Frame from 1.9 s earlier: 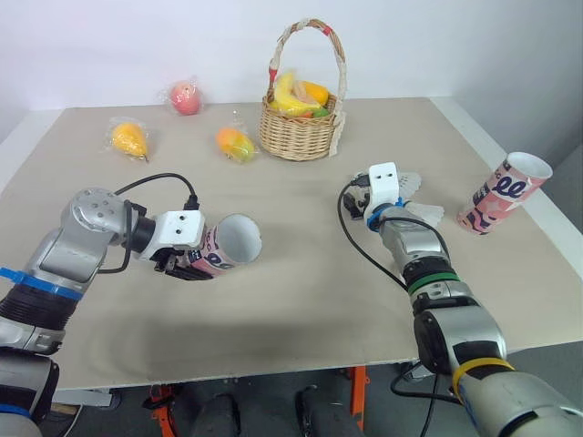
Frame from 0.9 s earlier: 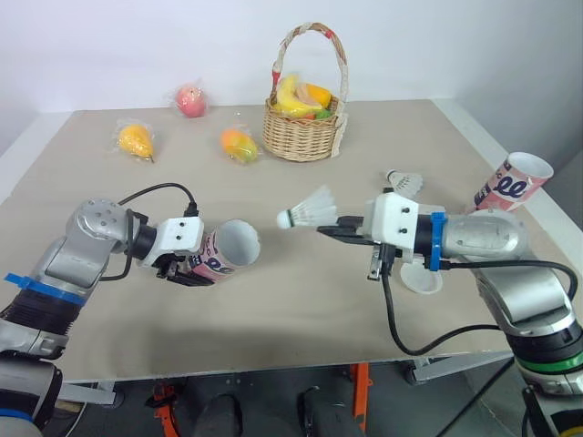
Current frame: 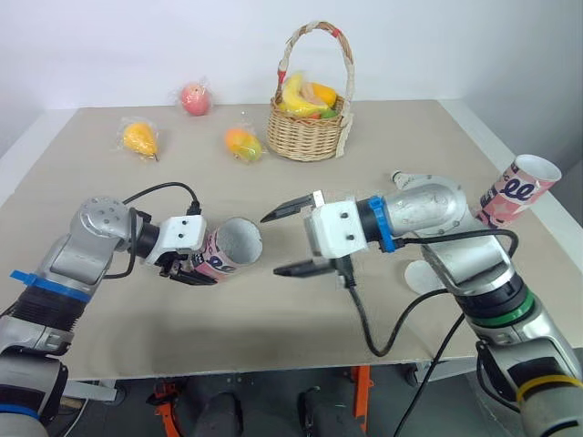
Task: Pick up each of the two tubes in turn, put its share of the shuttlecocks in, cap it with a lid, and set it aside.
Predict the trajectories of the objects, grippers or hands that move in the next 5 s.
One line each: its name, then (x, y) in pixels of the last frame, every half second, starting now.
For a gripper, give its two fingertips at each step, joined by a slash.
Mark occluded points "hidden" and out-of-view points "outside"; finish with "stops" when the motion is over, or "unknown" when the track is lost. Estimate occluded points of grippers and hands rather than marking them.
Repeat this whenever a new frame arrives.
white shuttlecock: hidden hidden (428, 215) (416, 214) (349, 213) (287, 216) (253, 233) (243, 244) stops
white shuttlecock: (410, 184) hidden (410, 184) (410, 184) (410, 184) (410, 184) hidden hidden (409, 183) (409, 181) (358, 174)
right gripper: (272, 271)/(260, 221) (355, 214)/(377, 183) (414, 231)/(447, 219) (386, 221)/(416, 210) (333, 226)/(349, 217) (286, 233)/(288, 223) (276, 239)/(272, 213) (335, 205)/(346, 173) (382, 186)/(408, 170) (400, 186)/(414, 178) (366, 184)/(370, 181)

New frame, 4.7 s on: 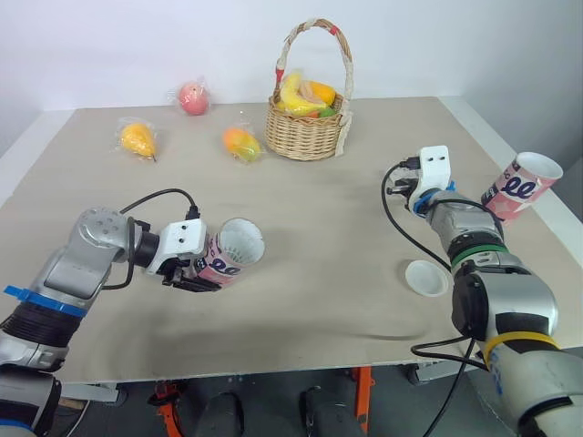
pink patterned tube: (229, 252) (230, 254) (235, 257) (236, 258) (235, 257) (235, 256) (236, 256) (235, 256) (234, 257) (244, 250) (251, 246)
white shuttlecock: (409, 180) (324, 170) (289, 204) (286, 215) (274, 233) (261, 241) (250, 244) hidden hidden (256, 236) (259, 232)
left gripper: (221, 289)/(220, 254) (221, 290)/(220, 256) (227, 293)/(227, 259) (228, 293)/(228, 259) (227, 292)/(228, 259) (228, 292)/(228, 258) (228, 291)/(228, 258) (228, 291)/(228, 257) (228, 290)/(228, 257) (239, 285)/(237, 252) (249, 283)/(245, 249)
right gripper: (409, 187)/(414, 184) (337, 183)/(340, 179) (310, 218)/(314, 210) (309, 229)/(312, 223) (298, 244)/(301, 237) (293, 247)/(295, 240) (291, 246)/(291, 240) (267, 248)/(266, 243) (237, 252)/(236, 247) (268, 227)/(265, 222) (296, 217)/(294, 211)

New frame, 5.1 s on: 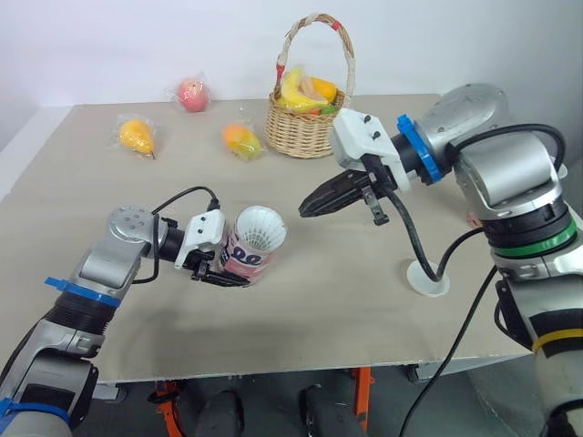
pink patterned tube: (252, 246) (247, 248) (236, 249) (243, 247) (257, 234) (276, 251) (278, 262) (277, 264) stops
white shuttlecock: (260, 231) (255, 234) hidden (253, 230) (260, 214) (275, 228) (277, 242) (276, 247) (276, 247) (277, 248) (280, 250)
white round plastic lid: (428, 278) (428, 278) hidden (424, 276) (427, 278) (425, 275) (423, 273) (421, 273) (418, 275) (365, 232) (312, 219)
left gripper: (251, 282)/(246, 249) (242, 284)/(240, 250) (236, 283)/(233, 250) (240, 282)/(237, 249) (262, 273)/(255, 239) (289, 291)/(281, 259) (293, 299)/(286, 267) stops
right gripper: (301, 216)/(299, 210) (255, 239)/(253, 235) (232, 240)/(231, 236) (251, 236)/(249, 231) (298, 206)/(296, 200) (370, 230)/(370, 226) (407, 255)/(413, 235) (417, 268)/(424, 241) (412, 266)/(415, 256) (357, 214)/(358, 208) (299, 200)/(298, 193)

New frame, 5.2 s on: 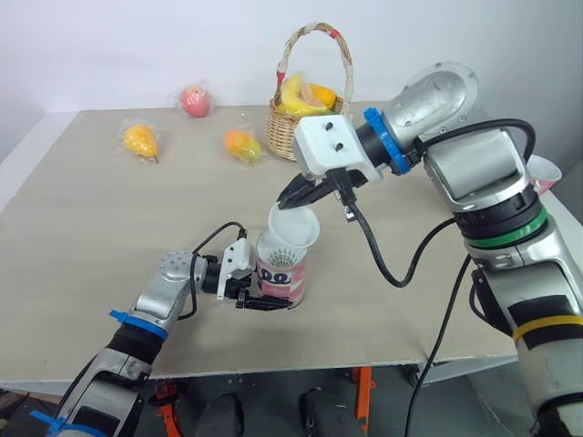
pink patterned tube: (281, 268) (280, 268) (279, 267) (277, 266) (276, 265) (276, 266) (274, 265) (271, 264) (267, 266) (270, 265) (282, 257)
white round plastic lid: (293, 225) (285, 231) (283, 235) (281, 238) (277, 241) (277, 244) (275, 242) (271, 242) (267, 243) (270, 243) (283, 235)
left gripper: (293, 304)/(288, 270) (292, 303)/(287, 269) (291, 303)/(286, 269) (290, 302)/(284, 269) (290, 302)/(283, 270) (288, 303)/(283, 270) (287, 302)/(281, 269) (285, 301)/(279, 269) (281, 301)/(275, 269) (284, 302)/(278, 269) (291, 299)/(286, 260)
right gripper: (279, 208)/(277, 201) (271, 215)/(270, 208) (269, 222)/(266, 215) (267, 225)/(265, 218) (267, 226)/(265, 219) (269, 231)/(266, 225) (266, 230)/(263, 224) (262, 231)/(259, 226) (257, 246)/(254, 240) (287, 220)/(278, 193) (342, 256)/(344, 214)

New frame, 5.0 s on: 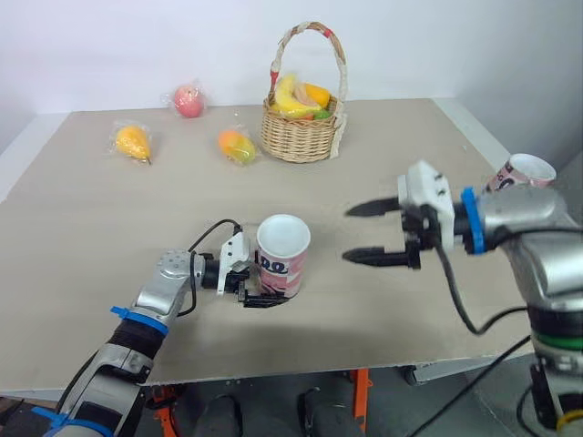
pink patterned tube: (282, 257) (271, 261) (270, 258) (261, 259) (252, 260) (289, 220) (377, 184) (448, 193) (451, 196) (446, 194) (442, 193)
white round plastic lid: (283, 235) (271, 247) (269, 235) (261, 236) (247, 238) (287, 192) (384, 150) (465, 164) (473, 171) (467, 168) (463, 166)
left gripper: (291, 299)/(286, 260) (251, 308)/(248, 269) (209, 316)/(204, 274) (210, 322)/(205, 278) (217, 321)/(211, 276) (240, 295)/(231, 254) (278, 259)/(265, 223) (305, 239)/(292, 206) (302, 233)/(286, 201) (283, 233)/(265, 204) (268, 233)/(249, 207)
right gripper: (342, 256)/(344, 214) (310, 291)/(317, 254) (289, 298)/(291, 259) (266, 292)/(274, 253) (255, 290)/(264, 255) (285, 245)/(297, 222) (363, 201)/(384, 188) (422, 209)/(458, 198) (406, 230)/(443, 214) (379, 252)/(406, 229) (358, 269)/(377, 240)

